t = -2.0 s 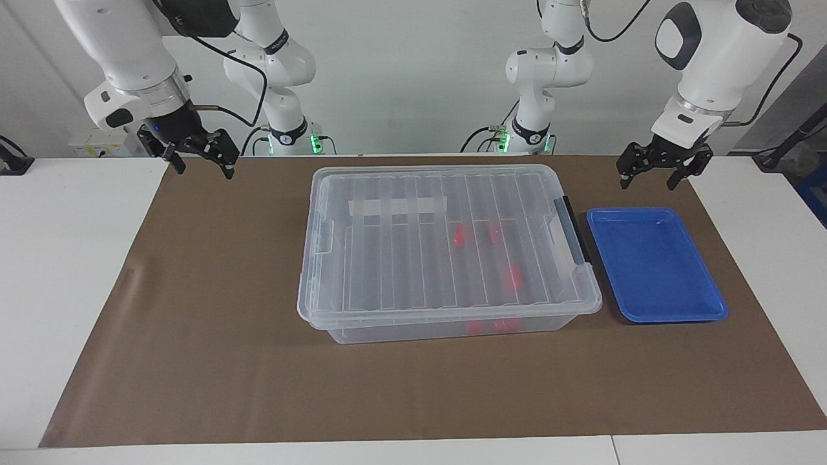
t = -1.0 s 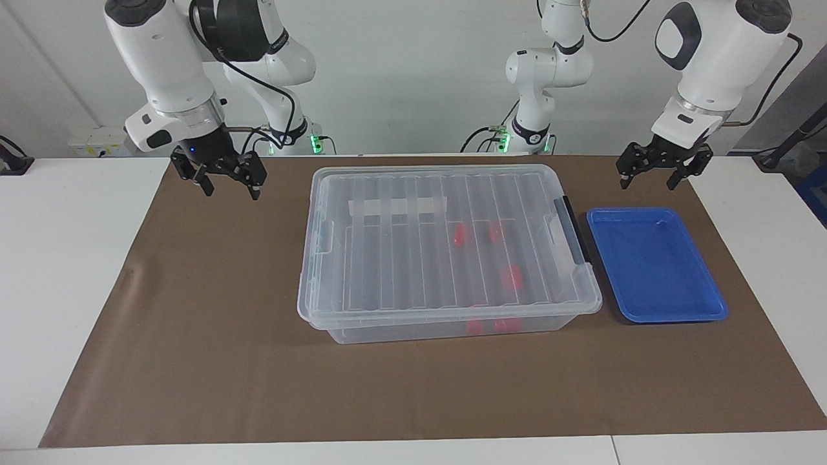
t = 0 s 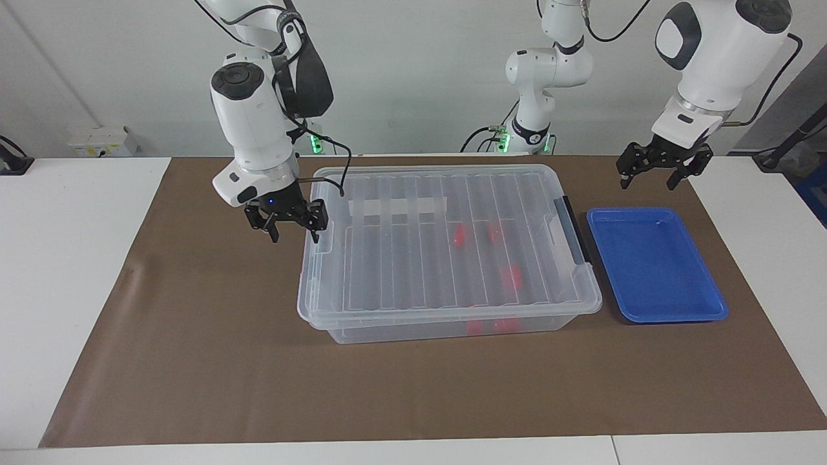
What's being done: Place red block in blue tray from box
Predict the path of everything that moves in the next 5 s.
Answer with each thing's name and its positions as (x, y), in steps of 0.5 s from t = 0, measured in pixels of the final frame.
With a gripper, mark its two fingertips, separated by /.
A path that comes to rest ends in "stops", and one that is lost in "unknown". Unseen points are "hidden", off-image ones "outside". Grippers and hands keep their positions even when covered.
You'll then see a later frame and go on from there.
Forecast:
clear plastic lid: (443, 240) (443, 240) (436, 240) (403, 242) (383, 242) (360, 242) (347, 242) stops
robot's left gripper: (627, 185)/(670, 186) (627, 185)/(670, 186) (627, 185)/(670, 186) (618, 190)/(660, 187) (564, 198)/(602, 190) (543, 223)/(579, 215) (520, 250)/(554, 240) (503, 271)/(532, 259) (497, 280)/(527, 268) stops
robot's right gripper: (278, 239)/(315, 240) (286, 242)/(318, 243) (277, 238)/(307, 240) (243, 236)/(274, 238) (224, 236)/(255, 237) (201, 234)/(232, 235) (190, 233)/(222, 234) (184, 232)/(216, 234) (180, 232)/(216, 233) (181, 226)/(222, 226) (183, 200)/(229, 202)

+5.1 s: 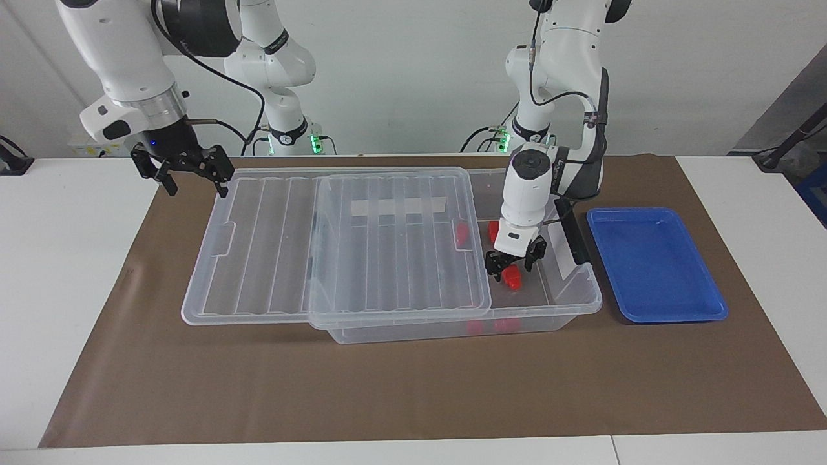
red block: (512, 276) (515, 278) (521, 277) (534, 264) (564, 243) (618, 218) (670, 215) (678, 230) (672, 243) (661, 259) (656, 268)
robot's left gripper: (499, 280)/(527, 270) (506, 280)/(517, 276) (511, 280)/(523, 276) (526, 266)/(538, 261) (546, 244)/(560, 239) (609, 213)/(623, 209) (671, 209)/(687, 208) (663, 231)/(678, 231) (669, 238)/(683, 238) (651, 258)/(664, 258) (650, 266)/(663, 266)
robot's right gripper: (177, 193)/(224, 195) (180, 173)/(229, 175) (176, 164)/(225, 166) (169, 158)/(217, 162) (170, 157)/(218, 160) (170, 157)/(218, 160) (169, 155)/(216, 159) (169, 154)/(216, 158) (169, 156)/(216, 160) (173, 168)/(207, 171) (183, 193)/(184, 193)

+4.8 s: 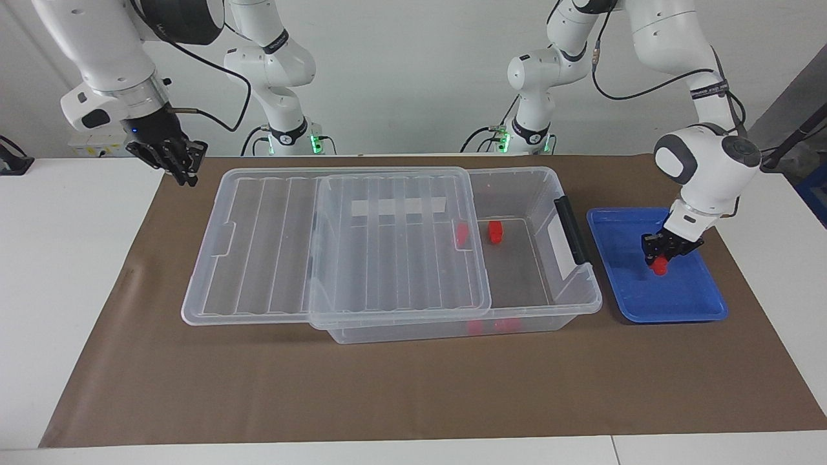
clear plastic lid: (341, 242) (341, 242) (341, 242) (343, 242) (348, 242) (365, 242) (392, 241) (419, 240) (435, 240) (443, 240) (443, 240)
robot's left gripper: (652, 263)/(664, 263) (645, 271)/(658, 271) (641, 273)/(660, 273) (636, 272)/(670, 271) (651, 251)/(690, 251) (642, 238)/(681, 239) (649, 220)/(689, 219) (623, 209)/(663, 208) (626, 202)/(666, 200) (627, 194)/(667, 192) (624, 191)/(664, 189)
robot's right gripper: (183, 181)/(195, 182) (180, 206)/(180, 206) (176, 239)/(176, 239) (183, 252)/(183, 252) (203, 253)/(203, 253) (222, 251)/(222, 251) (254, 247)/(255, 247) (285, 242)/(285, 242) (298, 239)/(298, 239) (304, 238)/(304, 238) (296, 237)/(297, 237)

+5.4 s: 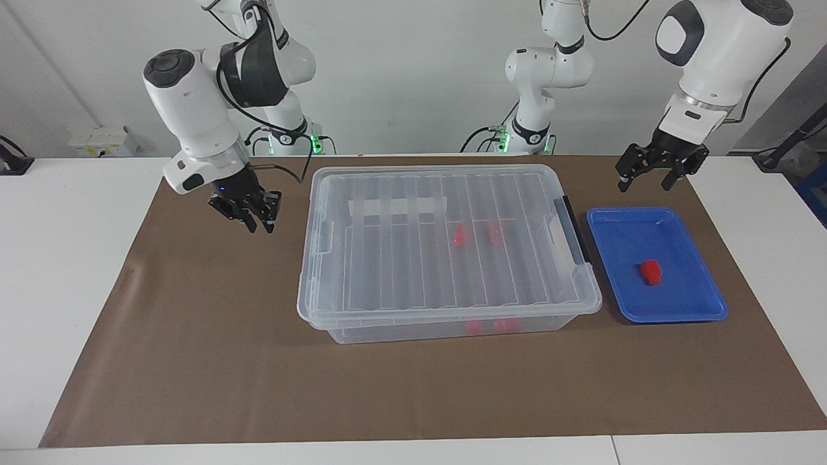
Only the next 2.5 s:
robot's right gripper: (256, 229)/(270, 230) (189, 205)/(233, 210) (166, 172)/(212, 179) (172, 157)/(219, 163) stops

